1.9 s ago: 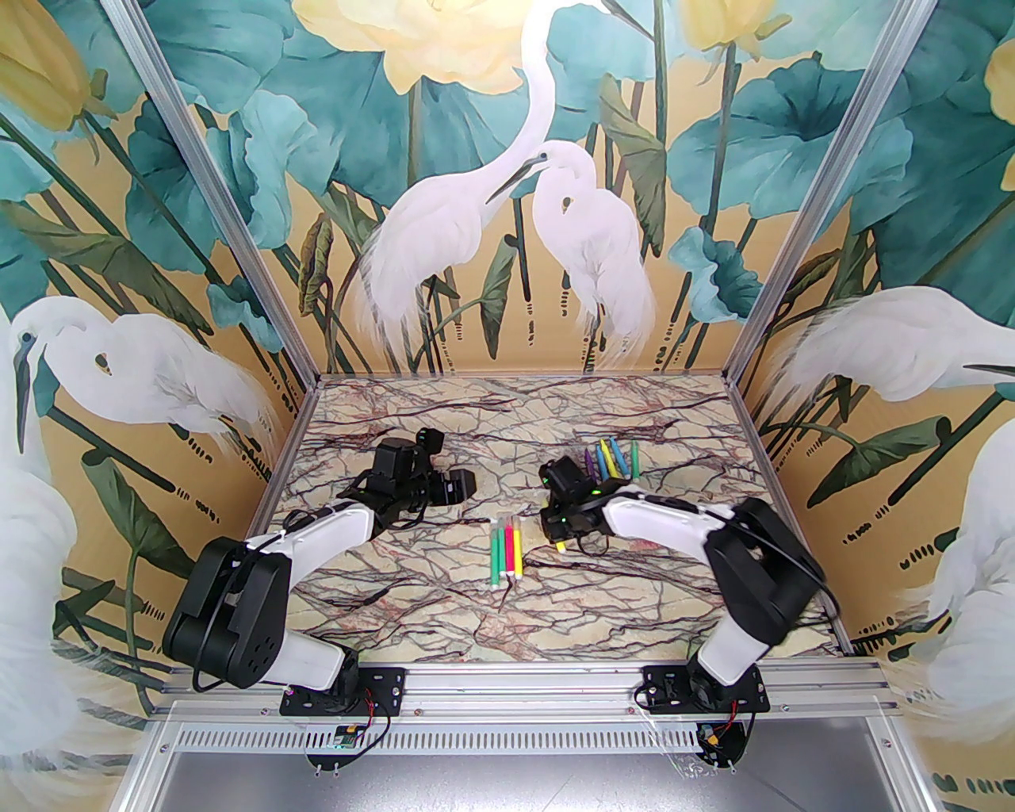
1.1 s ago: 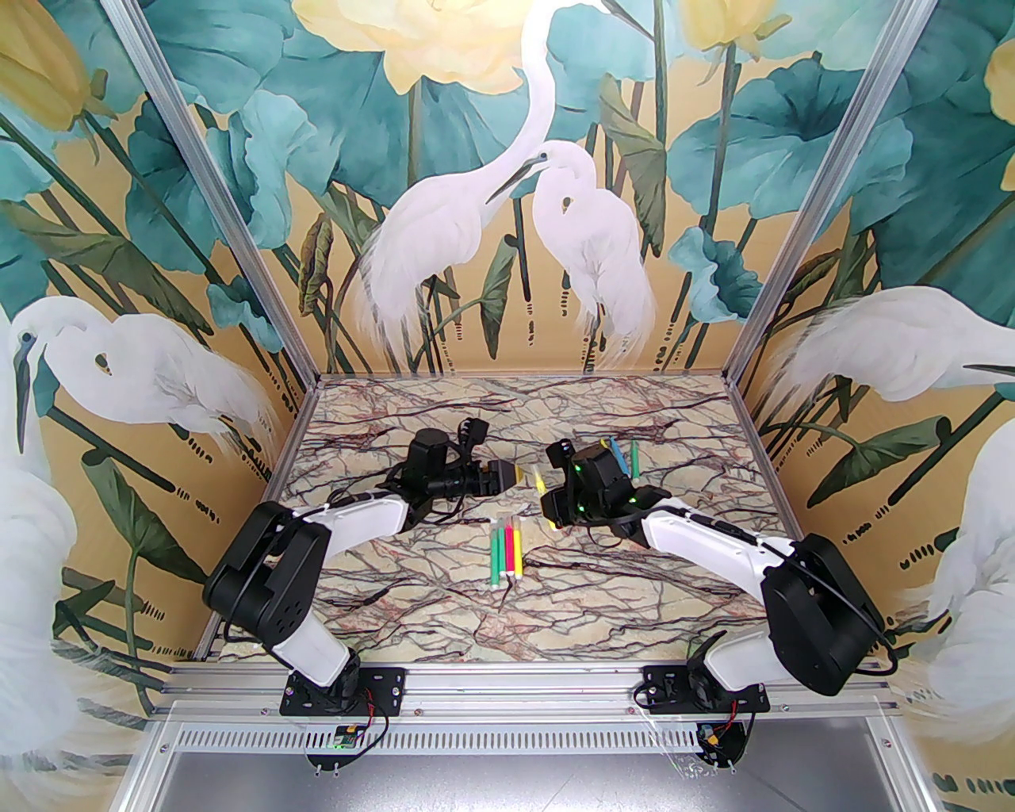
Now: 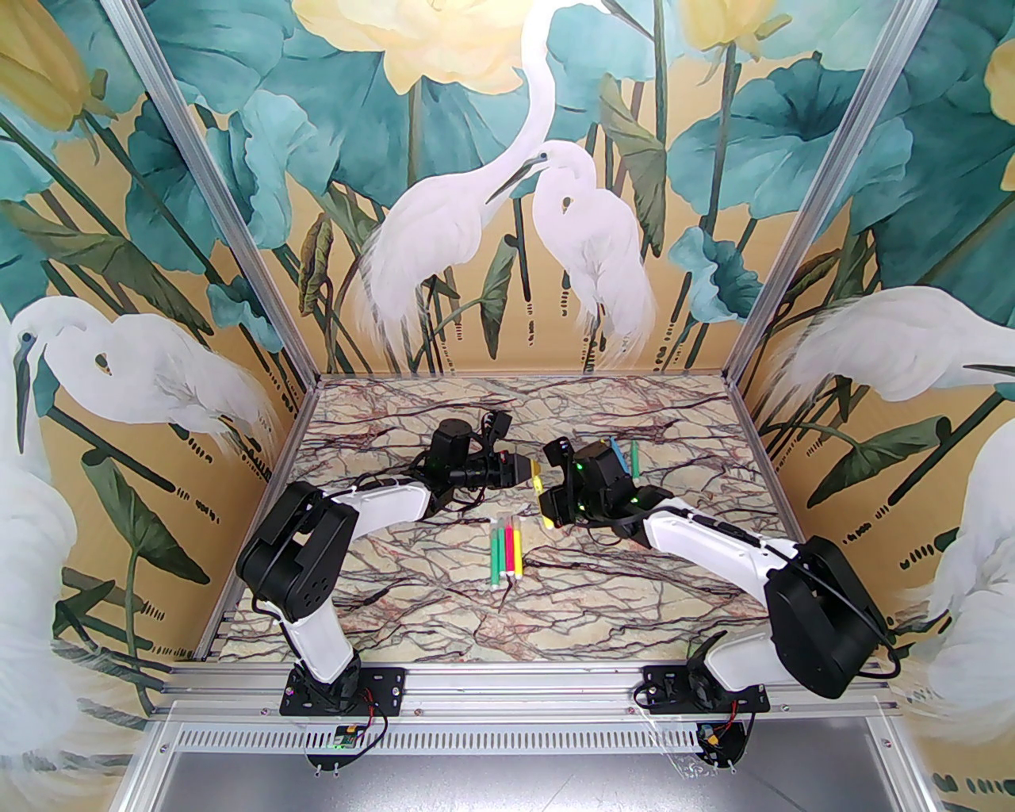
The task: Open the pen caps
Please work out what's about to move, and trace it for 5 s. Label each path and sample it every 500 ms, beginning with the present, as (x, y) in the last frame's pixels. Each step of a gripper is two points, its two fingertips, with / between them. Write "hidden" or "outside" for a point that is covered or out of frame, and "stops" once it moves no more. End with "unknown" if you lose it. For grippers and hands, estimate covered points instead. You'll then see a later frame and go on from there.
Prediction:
yellow highlighter: (542, 500) (544, 496) (545, 492) (549, 499) (557, 498) (571, 484) hidden hidden hidden (582, 477) (582, 477)
clear pen cap: (534, 469) (536, 466) (537, 462) (529, 457) (509, 456) (479, 463) hidden hidden hidden hidden hidden
left gripper: (538, 466)/(533, 473) (539, 464)/(536, 469) (541, 462)/(539, 465) (532, 457)/(530, 460) (512, 456)/(510, 460) (481, 463)/(478, 466) (469, 477)/(465, 479) stops
right gripper: (542, 507)/(549, 506) (542, 507)/(549, 505) (542, 506)/(549, 504) (546, 513)/(552, 511) (554, 513)/(560, 510) (567, 498)/(573, 496) (571, 485)/(577, 484) (576, 482)/(582, 481) (574, 482)/(583, 481) (572, 482)/(584, 481) (566, 481)/(579, 479)

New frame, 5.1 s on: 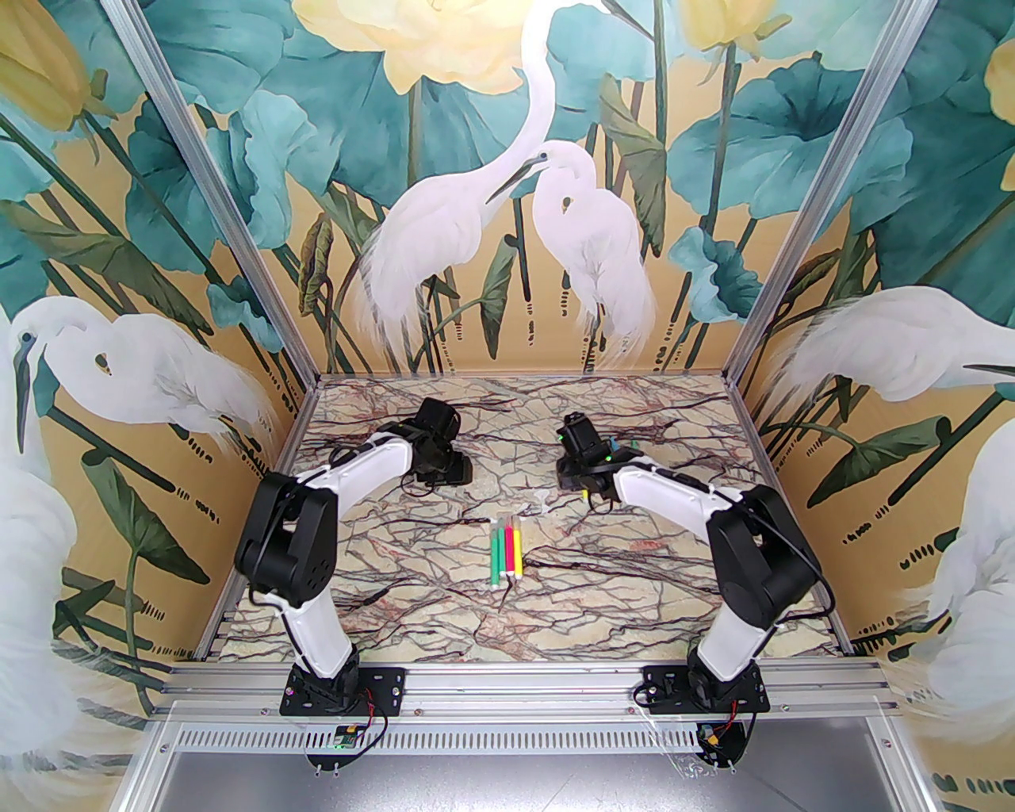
yellow highlighter: (517, 549) (517, 549) (517, 549) (520, 549) (529, 544) (531, 543) (531, 540) (532, 522) (534, 500) stops
clear pen cap: (515, 522) (515, 522) (515, 522) hidden hidden hidden hidden (522, 498) (523, 473) stops
left gripper: (471, 474)/(460, 477) (469, 477)/(459, 482) (466, 481)/(458, 487) (465, 482)/(457, 488) (465, 482)/(457, 488) (466, 482)/(458, 488) (468, 481)/(460, 488) (478, 476)/(472, 482) (498, 469)/(492, 477) (515, 469)/(510, 476) (520, 467)/(515, 474)
right gripper: (565, 481)/(577, 479) (539, 515)/(552, 515) (514, 550)/(527, 550) (514, 552)/(527, 550) (521, 550)/(533, 547) (524, 550)/(536, 547) (528, 547)/(535, 544) (530, 534)/(537, 532) (532, 512)/(538, 511) stops

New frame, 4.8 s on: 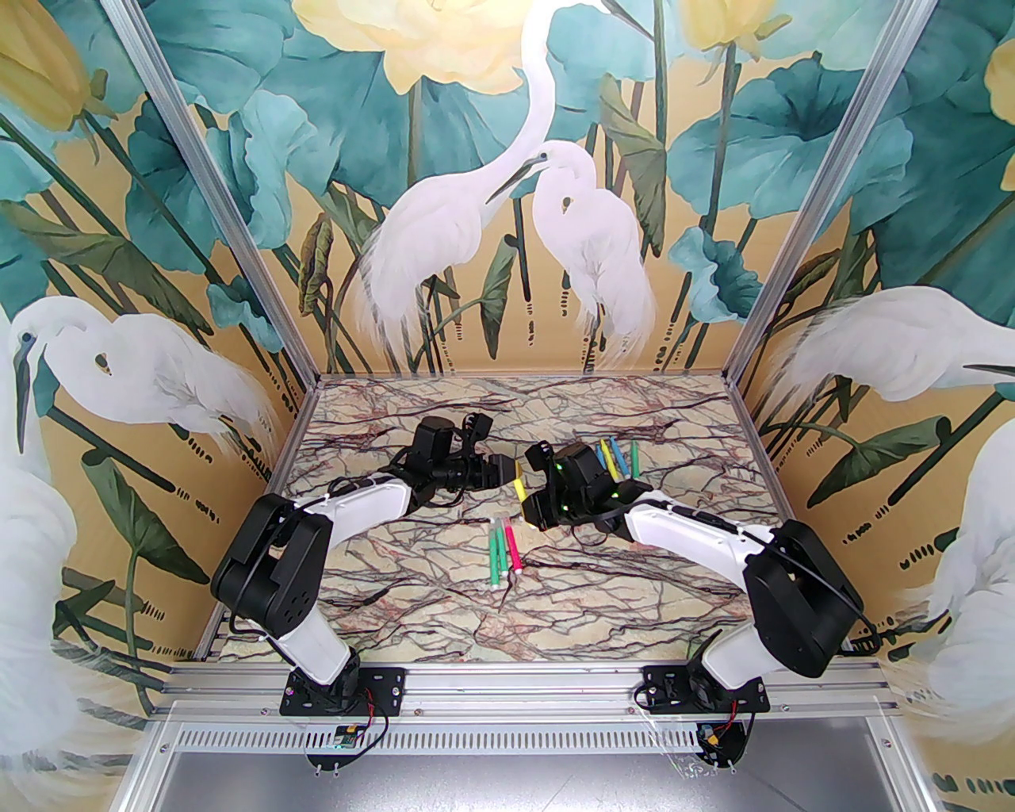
yellow highlighter: (528, 504) (527, 503) (527, 500) (530, 502) (533, 504) (554, 492) (566, 485) hidden hidden hidden hidden
clear pen cap: (517, 474) (515, 473) (517, 469) (518, 467) (519, 465) (495, 464) (481, 463) hidden hidden hidden hidden
left gripper: (520, 468)/(515, 474) (519, 466)/(515, 473) (520, 466)/(519, 469) (521, 465)/(519, 468) (522, 463)/(520, 466) (497, 462)/(494, 466) (480, 468)/(476, 472) (476, 481)/(471, 482) (475, 485)/(468, 485) stops
right gripper: (527, 512)/(533, 511) (523, 512)/(530, 511) (522, 512)/(528, 511) (525, 516)/(531, 514) (528, 520)/(534, 517) (549, 508)/(555, 506) (563, 496)/(570, 494) (567, 488)/(573, 486) (567, 487)/(575, 485) (560, 492)/(572, 490) (545, 505)/(557, 503)

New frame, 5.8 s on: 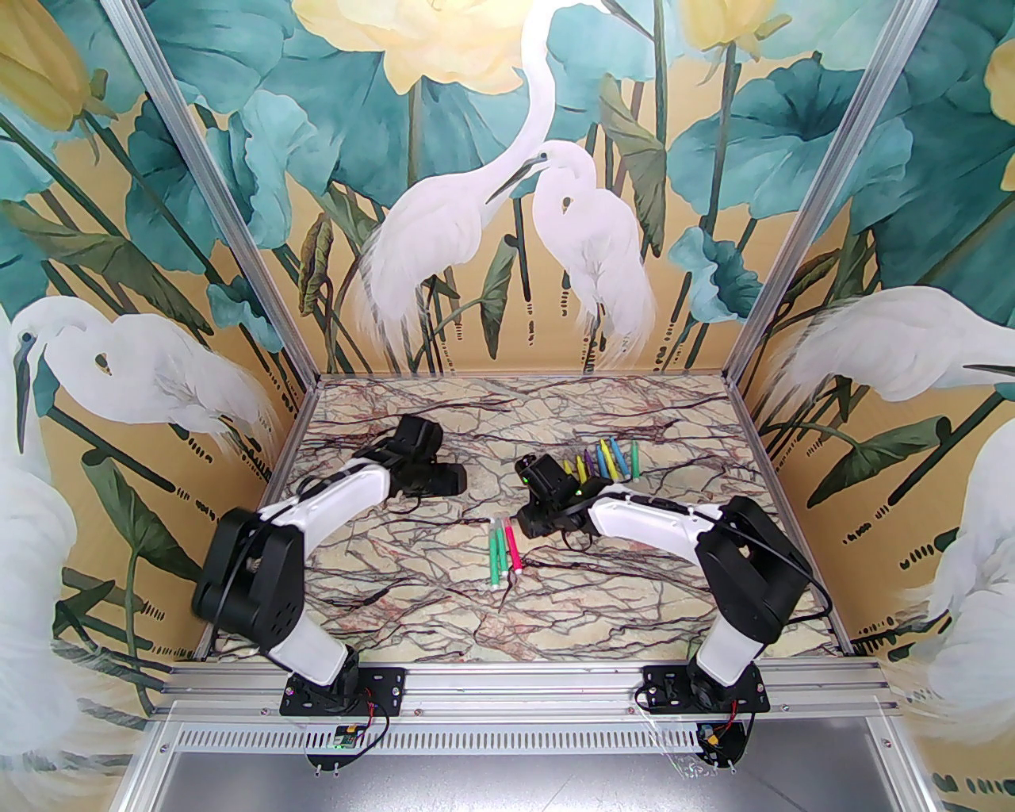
pink highlighter: (512, 544) (512, 544) (512, 544) (515, 542) (527, 537) (530, 525) (528, 510) (527, 507) (527, 506) stops
clear pen cap: (507, 520) (507, 520) hidden hidden hidden hidden (519, 481) (519, 479) (519, 477) (521, 470) (522, 466)
left gripper: (466, 477)/(458, 484) (460, 485)/(452, 492) (458, 482)/(450, 488) (458, 485)/(450, 492) (462, 483)/(455, 489) (483, 481)/(477, 487) (517, 479)/(512, 486) (524, 476)/(520, 482) (525, 473)/(522, 477) (526, 467)/(524, 470) (526, 463)/(524, 466)
right gripper: (522, 527)/(534, 523) (511, 539)/(523, 536) (504, 549)/(519, 546) (511, 549)/(520, 546) (522, 541)/(529, 539) (527, 529)/(533, 528) (527, 515)/(533, 513) stops

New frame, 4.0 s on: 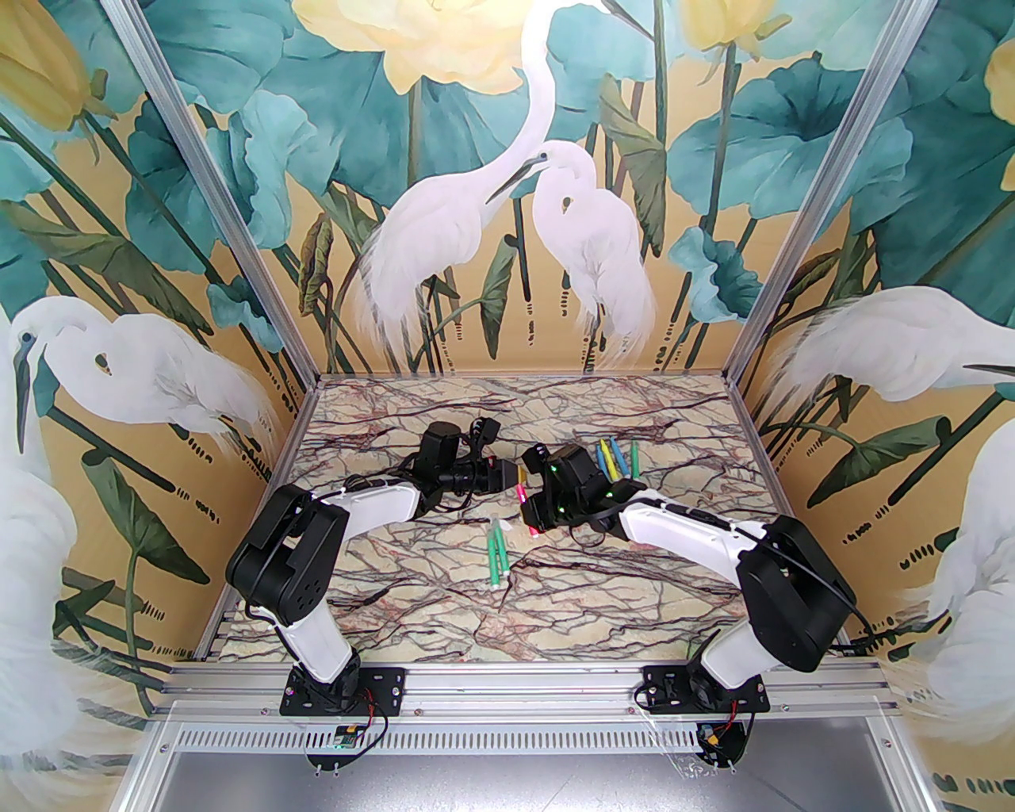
pink highlighter: (527, 506) (529, 501) (530, 499) (535, 509) (548, 516) (563, 498) (566, 493) stops
clear pen cap: (519, 477) (521, 470) (522, 466) (510, 459) (493, 450) hidden hidden hidden hidden hidden (477, 490)
left gripper: (525, 473)/(522, 477) (526, 467)/(524, 470) (526, 463)/(524, 466) (514, 457)/(512, 461) (493, 456)/(490, 459) (484, 474)/(480, 477) (482, 482)/(476, 484) stops
right gripper: (525, 512)/(531, 511) (524, 510)/(530, 509) (524, 510)/(530, 507) (531, 521)/(538, 518) (546, 528)/(552, 525) (557, 503)/(564, 501) (560, 497)/(567, 495) (560, 496)/(569, 494) (557, 494)/(567, 492) (550, 492)/(562, 489) (525, 512)/(537, 509)

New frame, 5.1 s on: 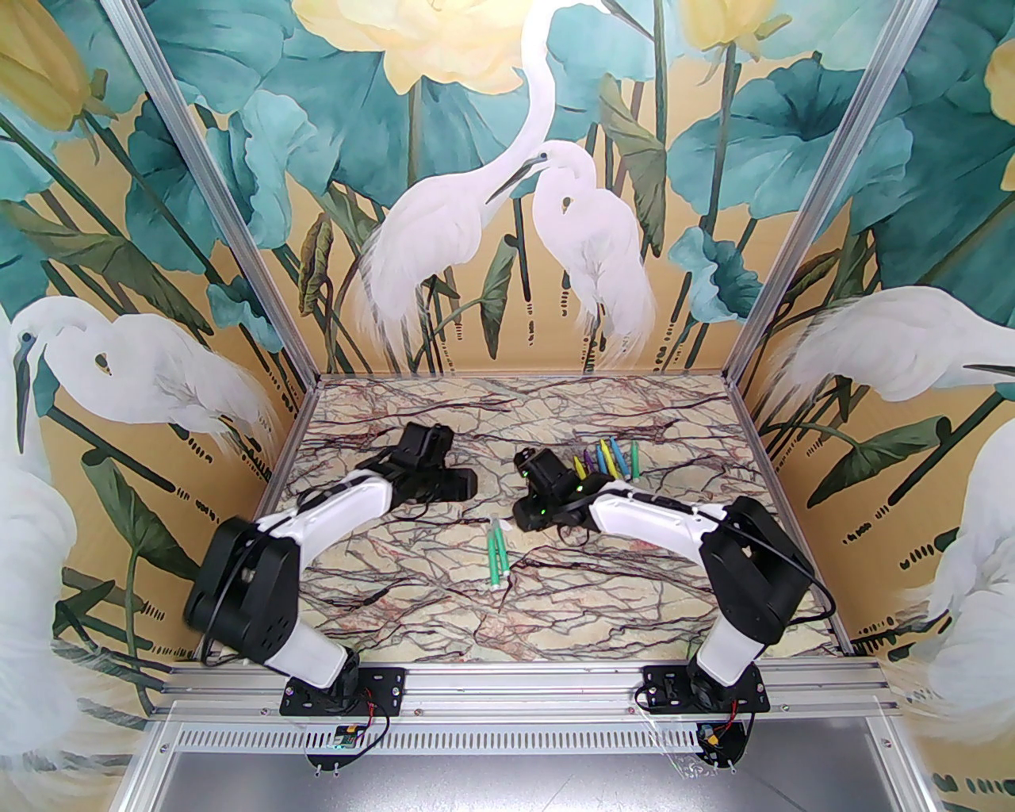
green highlighter: (501, 546) (502, 546) (503, 546) (505, 542) (507, 541) (522, 531) (531, 515) (529, 509) stops
left gripper: (477, 482)/(469, 488) (466, 483)/(459, 489) (454, 484)/(448, 490) (452, 484)/(446, 490) (453, 483)/(447, 489) (461, 483)/(455, 489) (489, 484)/(484, 490) (516, 479)/(511, 485) (525, 476)/(521, 482) stops
right gripper: (519, 517)/(531, 514) (509, 531)/(521, 528) (498, 546)/(511, 543) (500, 547)/(509, 544) (502, 545)/(509, 541) (518, 533)/(524, 531) (528, 517)/(534, 515) (527, 511)/(534, 509) stops

